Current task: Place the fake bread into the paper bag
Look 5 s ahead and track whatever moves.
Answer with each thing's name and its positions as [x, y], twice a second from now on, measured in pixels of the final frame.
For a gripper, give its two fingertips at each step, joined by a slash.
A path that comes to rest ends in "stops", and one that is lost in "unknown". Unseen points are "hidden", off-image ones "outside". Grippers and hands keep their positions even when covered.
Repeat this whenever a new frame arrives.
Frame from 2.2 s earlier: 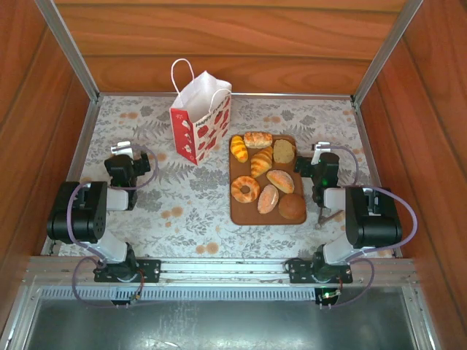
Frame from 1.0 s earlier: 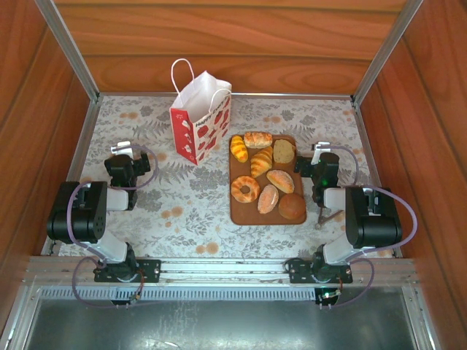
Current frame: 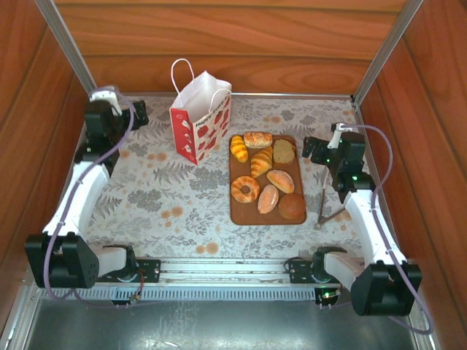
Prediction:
red and white paper bag: [201, 120] [201, 120] [202, 120] [203, 120] [192, 121] [193, 138] [195, 146] stops
robot's left gripper: [116, 109]/[144, 103] [162, 90]/[179, 87] [179, 95]/[187, 93] [184, 94]/[184, 94] [172, 99]/[172, 99] [173, 131]/[173, 131] [154, 127]/[172, 118] [119, 136]/[147, 129] [114, 139]/[144, 132] [115, 138]/[145, 131] [110, 137]/[141, 130]
robot's right gripper: [305, 139]/[330, 146] [303, 156]/[327, 164] [304, 161]/[327, 169] [304, 162]/[328, 171] [305, 165]/[329, 174] [306, 164]/[330, 175] [313, 169]/[338, 182] [323, 189]/[346, 206] [317, 199]/[338, 216] [318, 203]/[337, 216] [319, 202]/[333, 212]

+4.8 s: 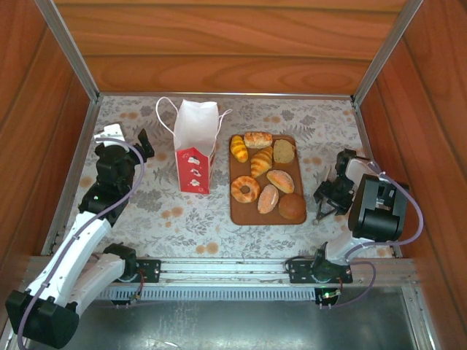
white-tipped metal tongs: [333, 196] [335, 191] [339, 178] [332, 160] [314, 145] [305, 156] [306, 161] [304, 166] [301, 167] [300, 167] [304, 164]
robot's left gripper: [112, 137]/[142, 130] [109, 137]/[139, 130] [107, 138]/[138, 130] [110, 130]/[141, 124] [137, 128]/[163, 122] [148, 135]/[170, 124] [160, 132]/[175, 122] [170, 132]/[179, 124] [171, 130]/[178, 124] [172, 130]/[178, 125] [164, 129]/[174, 121]
robot's right gripper: [318, 202]/[335, 213] [323, 198]/[336, 206] [328, 187]/[339, 195] [327, 164]/[339, 171] [306, 152]/[318, 156] [302, 165]/[315, 167] [300, 170]/[312, 173] [298, 174]/[309, 177] [295, 173]/[304, 177] [294, 175]/[300, 178] [299, 172]/[304, 174]

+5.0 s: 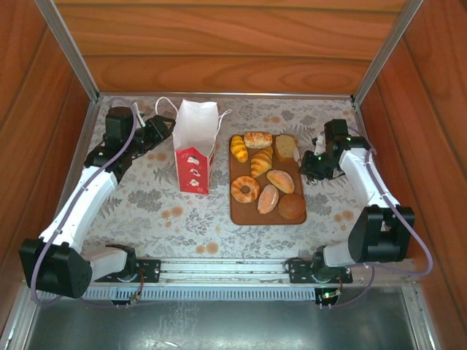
white-tipped metal tongs: [304, 164] [313, 143] [290, 121] [235, 122] [231, 131] [231, 141] [232, 141] [232, 139] [229, 133] [282, 112] [294, 151]
bread slice: [285, 147] [293, 114] [261, 82] [195, 92] [196, 107] [200, 122] [201, 122] hidden hidden hidden hidden
robot's left gripper: [164, 129]/[174, 121] [159, 128]/[171, 120] [169, 131]/[177, 125] [177, 127]/[180, 124] [179, 125]/[179, 125] [178, 126]/[178, 126] [179, 125]/[179, 125] [178, 125]/[178, 125] [176, 126]/[177, 125] [160, 130]/[174, 122] [140, 135]/[164, 127]
robot's right gripper: [299, 172]/[304, 174] [308, 151]/[313, 153] [288, 131]/[293, 132] [236, 134]/[242, 132] [231, 142]/[237, 141] [232, 152]/[238, 150] [233, 152]/[239, 150] [230, 150]/[241, 147] [227, 141]/[237, 138] [277, 124]/[288, 124] [287, 160]/[297, 161]

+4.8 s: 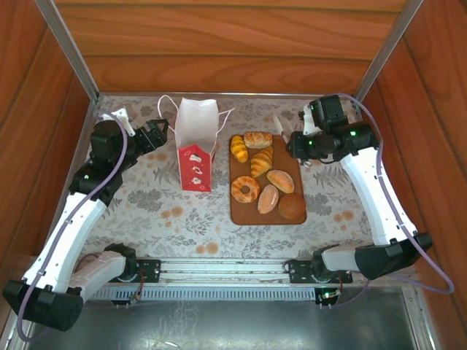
white-tipped metal tongs: [292, 140] [297, 167] [295, 180] [291, 182] [290, 181] [287, 181] [285, 179] [287, 177] [289, 169] [291, 154] [282, 126]
golden oval bread roll: [280, 181] [280, 181] [280, 181] [280, 181] [280, 181] [280, 181] [280, 181] [281, 180] [283, 167] [284, 141] [267, 103]
robot's left gripper: [146, 130]/[167, 121] [137, 140]/[161, 132] [137, 139]/[162, 132] [134, 139]/[160, 131] [134, 139]/[159, 131] [134, 139]/[159, 131] [133, 139]/[159, 131] [134, 138]/[159, 130] [133, 138]/[158, 130] [140, 131]/[163, 124] [158, 130]/[175, 121]
robot's right gripper: [286, 148]/[297, 149] [291, 175]/[302, 176] [295, 195]/[305, 194] [292, 190]/[304, 187] [289, 191]/[302, 188] [288, 191]/[302, 187] [285, 191]/[300, 186] [286, 190]/[300, 186] [288, 184]/[299, 181] [293, 164]/[304, 161] [287, 140]/[299, 138]

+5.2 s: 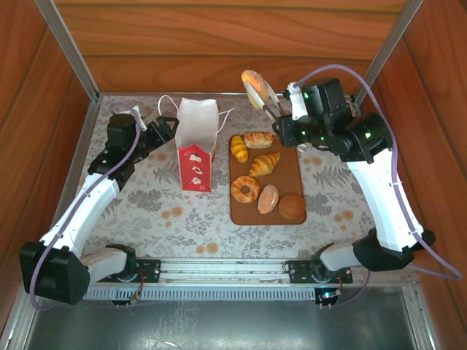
white-tipped metal tongs: [274, 114] [225, 110] [216, 123] [218, 132] [220, 135] [244, 131] [268, 126] [291, 122] [287, 161] [283, 192] [281, 195]
golden oval bread roll: [256, 87] [198, 84] [195, 104] [198, 117] [204, 121] [205, 128] [206, 135] [207, 142] stops
robot's left gripper: [163, 129]/[177, 120] [169, 130]/[178, 122] [172, 128]/[175, 125] [172, 127]/[174, 126] [173, 127]/[175, 126] [171, 126]/[177, 122] [161, 125]/[180, 117] [146, 120]/[169, 118] [148, 123]/[171, 122] stops
robot's right gripper: [275, 127]/[286, 124] [226, 122]/[237, 117] [220, 133]/[230, 128] [222, 141]/[231, 135] [223, 144]/[235, 135] [221, 142]/[234, 134] [232, 120]/[246, 114] [285, 134]/[300, 133] [285, 188]/[300, 189] [280, 201]/[294, 204] [278, 203]/[292, 206]

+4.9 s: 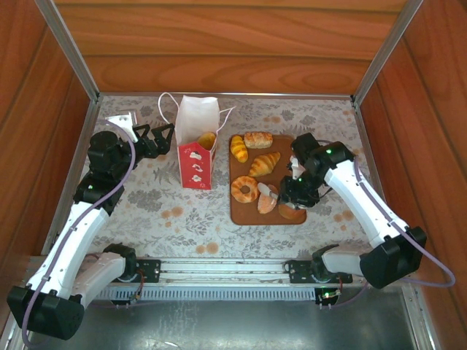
white-tipped metal tongs: [281, 195] [280, 197] [282, 192] [289, 167] [290, 127] [242, 112] [228, 123] [223, 129] [223, 123] [242, 108] [295, 127]
sugar-dusted oval bread roll: [268, 199] [266, 199] [269, 191] [273, 156] [269, 100] [215, 86] [205, 106] [204, 121] hidden hidden hidden
robot's left gripper: [150, 125]/[173, 126] [149, 125]/[172, 126] [148, 125]/[171, 125] [149, 126]/[171, 124] [161, 133]/[178, 126] [170, 131]/[179, 123] [174, 129]/[178, 126] [174, 128]/[177, 125] [174, 128]/[177, 125] [170, 128]/[178, 123] [153, 126]/[170, 117]
robot's right gripper: [278, 203]/[293, 206] [276, 205]/[289, 208] [279, 200]/[289, 202] [287, 177]/[296, 178] [286, 139]/[295, 139] [242, 120]/[251, 117] [225, 135]/[233, 131] [226, 142]/[238, 136] [226, 136]/[239, 129] [242, 120]/[256, 116] [290, 138]/[304, 138]

